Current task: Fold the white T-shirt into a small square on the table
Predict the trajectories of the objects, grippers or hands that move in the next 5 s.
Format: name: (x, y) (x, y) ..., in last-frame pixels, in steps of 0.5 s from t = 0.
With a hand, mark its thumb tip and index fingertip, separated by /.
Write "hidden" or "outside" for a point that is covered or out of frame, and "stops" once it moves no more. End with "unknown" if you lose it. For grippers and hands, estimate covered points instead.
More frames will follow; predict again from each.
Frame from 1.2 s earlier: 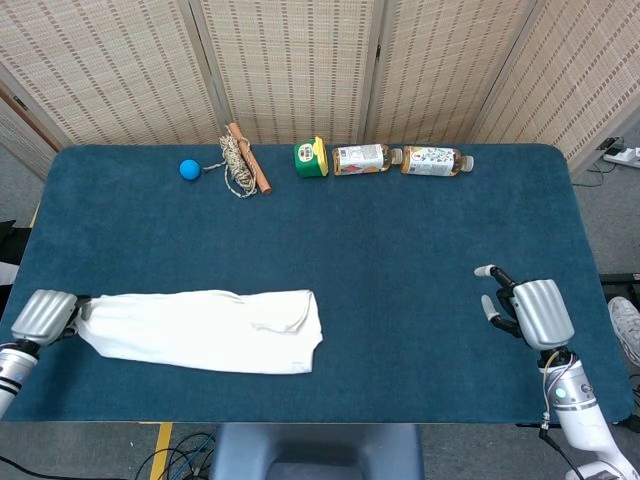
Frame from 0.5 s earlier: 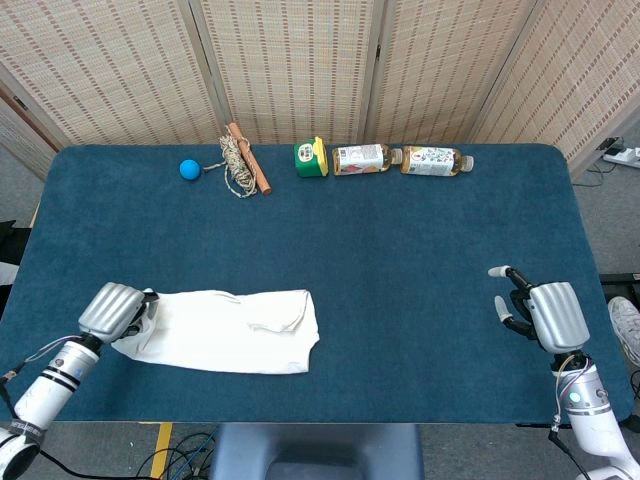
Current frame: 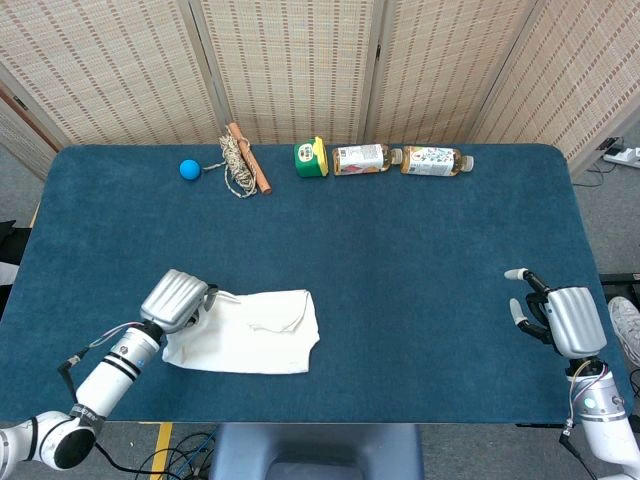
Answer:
white T-shirt: (244, 332) (252, 331) (253, 330) (257, 330) stops
left robot hand: (205, 311)/(210, 299) (256, 317)/(261, 306) (279, 321)/(285, 311) (291, 319)/(297, 308) (302, 322)/(309, 314) (308, 321)/(316, 308) (306, 310)/(318, 280) (295, 316)/(312, 280) (286, 328)/(305, 295) (281, 334)/(300, 304) (280, 326)/(297, 297)
right robot hand: (513, 300)/(506, 274) (523, 300)/(517, 274) (528, 301)/(522, 275) (533, 303)/(527, 277) (538, 304)/(532, 278) (541, 305)/(535, 279) (543, 305)/(537, 278) (540, 305)/(534, 279) stops

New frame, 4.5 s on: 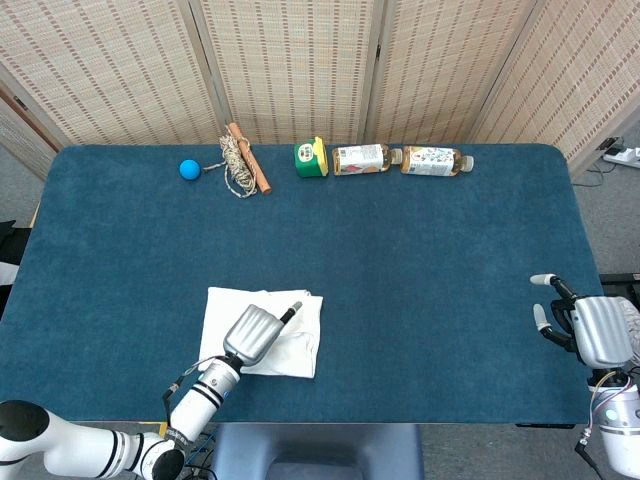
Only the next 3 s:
left robot hand: (281, 334)/(300, 304) (280, 326)/(297, 297) (288, 312)/(302, 284) (301, 297)/(311, 266) (301, 292)/(319, 251) (248, 299)/(262, 256) (173, 304)/(176, 255)
right robot hand: (537, 306)/(531, 279) (537, 305)/(531, 279) (540, 306)/(535, 279) (544, 306)/(539, 279) (546, 306)/(541, 279) (543, 310)/(536, 284) (537, 323)/(526, 298)

